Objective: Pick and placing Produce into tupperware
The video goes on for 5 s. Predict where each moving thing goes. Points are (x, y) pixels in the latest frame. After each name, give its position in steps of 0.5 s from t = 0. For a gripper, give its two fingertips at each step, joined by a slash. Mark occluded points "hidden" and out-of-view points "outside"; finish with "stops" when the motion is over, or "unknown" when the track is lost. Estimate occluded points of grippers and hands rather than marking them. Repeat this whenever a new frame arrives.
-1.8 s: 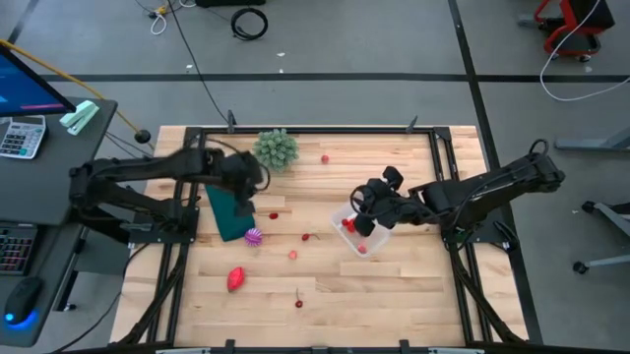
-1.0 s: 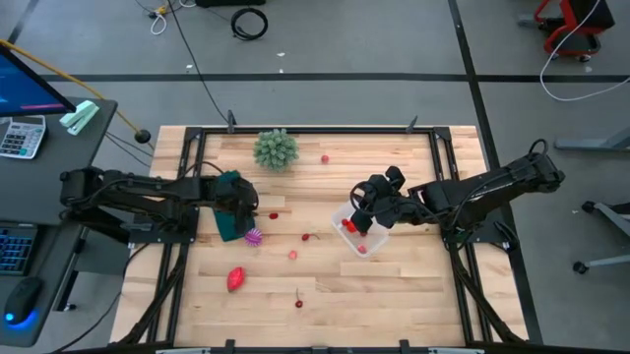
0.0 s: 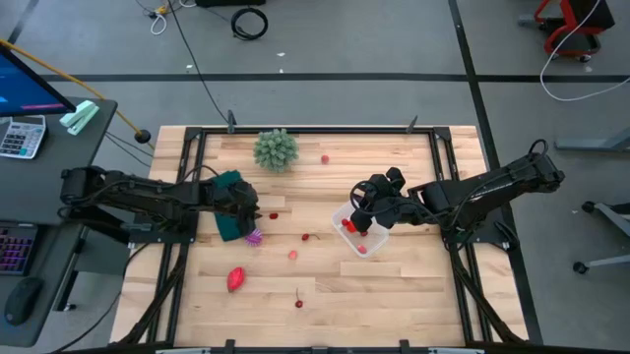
dark red cherry: (274, 215) (274, 215) (274, 215) (274, 215) (282, 207) (307, 193) (345, 213) (356, 228) (353, 240) stops
robot's left gripper: (260, 210)/(262, 216) (256, 210)/(258, 216) (260, 210)/(262, 216) (263, 211)/(265, 216) (269, 211)/(269, 212) (299, 194)/(299, 194) (336, 215)/(336, 216) (352, 225)/(352, 227) (348, 218)/(348, 221) (317, 148)/(318, 152) (315, 118)/(317, 128)
robot's right gripper: (351, 193)/(357, 187) (351, 193)/(357, 187) (351, 193)/(357, 187) (351, 193)/(357, 187) (351, 193)/(357, 187) (352, 191)/(358, 184) (354, 181)/(360, 175) (355, 183)/(362, 177) (355, 184)/(362, 178) (361, 188)/(367, 182) (361, 184)/(368, 178)

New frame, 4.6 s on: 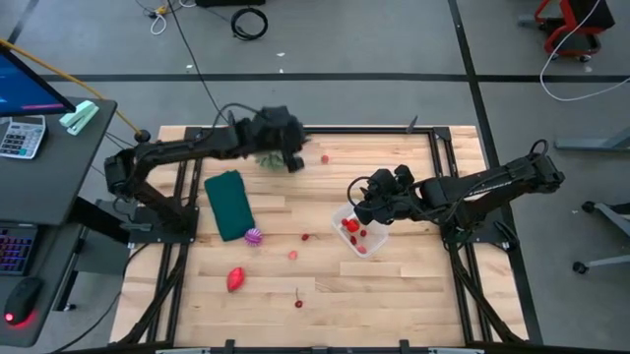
robot's left gripper: (310, 136)/(311, 141) (316, 117)/(319, 127) (319, 138)/(321, 146) (319, 153)/(320, 160) (323, 160)/(323, 166) (296, 118)/(296, 126) (250, 100)/(251, 110) (244, 103)/(245, 112) stops
robot's right gripper: (361, 188)/(367, 182) (361, 183)/(368, 177) (362, 181)/(369, 175) (363, 177)/(370, 171) (362, 184)/(369, 178) (349, 181)/(354, 174) (330, 148)/(334, 143) (316, 157)/(320, 151) (323, 164)/(327, 157) (323, 161)/(327, 155) (317, 157)/(322, 152)

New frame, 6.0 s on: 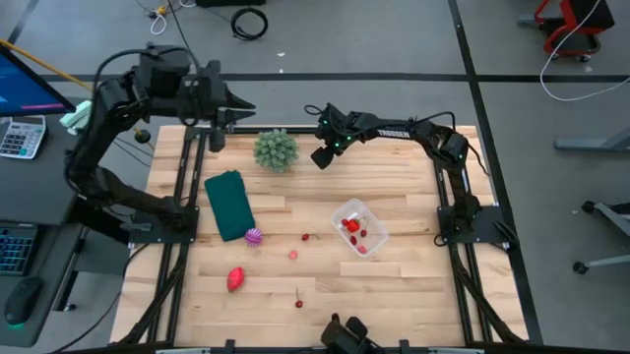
robot's left gripper: (255, 108)/(255, 114) (265, 111)/(265, 116) (264, 111)/(264, 116) (265, 110)/(265, 115) (264, 111)/(265, 115) (264, 111)/(265, 115) (264, 112)/(264, 115) (262, 115)/(263, 118) (257, 123)/(257, 126) stops
robot's right gripper: (318, 160)/(324, 154) (322, 156)/(326, 148) (327, 160)/(327, 151) (326, 166)/(325, 158) (323, 161)/(322, 152) (322, 163)/(320, 154) (322, 157)/(321, 155) (336, 155)/(336, 153) (355, 198)/(356, 196) (371, 237)/(372, 235) (364, 236)/(367, 231)

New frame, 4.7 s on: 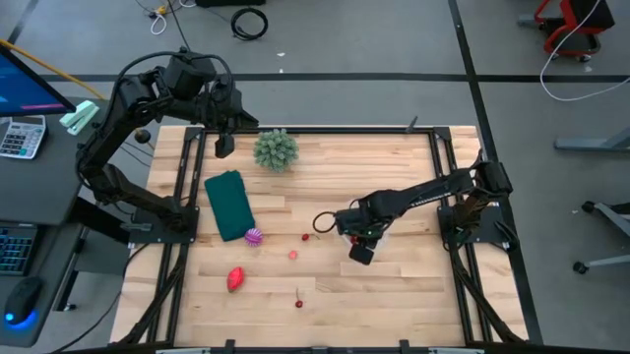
robot's left gripper: (257, 123)/(257, 126) (255, 127)/(255, 129) (260, 167)/(260, 169) (284, 205)/(284, 208) (292, 227)/(292, 236) (303, 229)/(304, 241) (303, 230)/(304, 241) (304, 229)/(306, 240) (307, 229)/(309, 240) (309, 231)/(310, 238) (320, 234)/(320, 240)
robot's right gripper: (366, 242)/(368, 239) (363, 235)/(367, 228) (349, 221)/(353, 214) (351, 195)/(356, 188) stops

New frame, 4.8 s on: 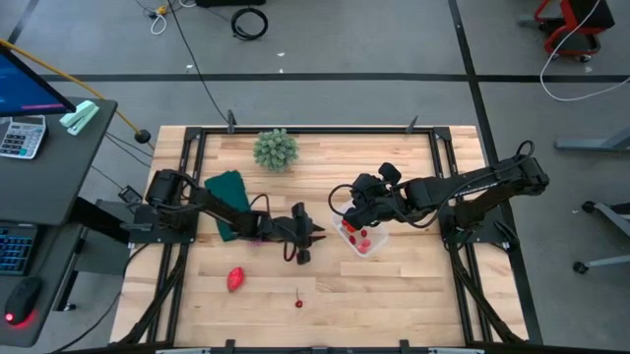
dark red cherry: hidden hidden (302, 236) (302, 236) (306, 235) (312, 232) (318, 230) (332, 229) (345, 228) stops
robot's left gripper: (324, 231)/(325, 237) (313, 233)/(313, 241) (309, 226)/(310, 235) (299, 232)/(300, 241) (301, 229)/(302, 238) (302, 228)/(304, 235) (325, 225)/(326, 233) (336, 208)/(337, 215) (353, 215)/(354, 221) (351, 213)/(352, 221) (347, 211)/(348, 221)

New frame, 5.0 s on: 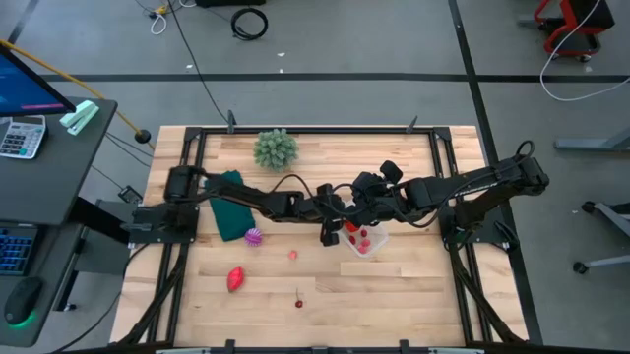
pink cherry: (292, 255) (292, 255) hidden hidden hidden hidden hidden (349, 230) hidden hidden (342, 226)
robot's left gripper: (347, 211)/(348, 221) (311, 230)/(312, 238) (286, 243)/(287, 251) (288, 249)/(288, 261) (294, 245)/(295, 258) (294, 247)/(295, 258) (309, 250)/(309, 256) (349, 230)/(349, 236) (349, 220)/(349, 227) (348, 215)/(349, 225) (319, 217)/(319, 226)
robot's right gripper: (352, 187)/(357, 181) (352, 187)/(357, 181) (352, 188)/(357, 181) (352, 188)/(357, 181) (352, 188)/(357, 181) (352, 188)/(357, 181) (352, 188)/(357, 181) (352, 188)/(357, 181) (352, 188)/(357, 181) (352, 188)/(357, 181) (352, 210)/(356, 203)

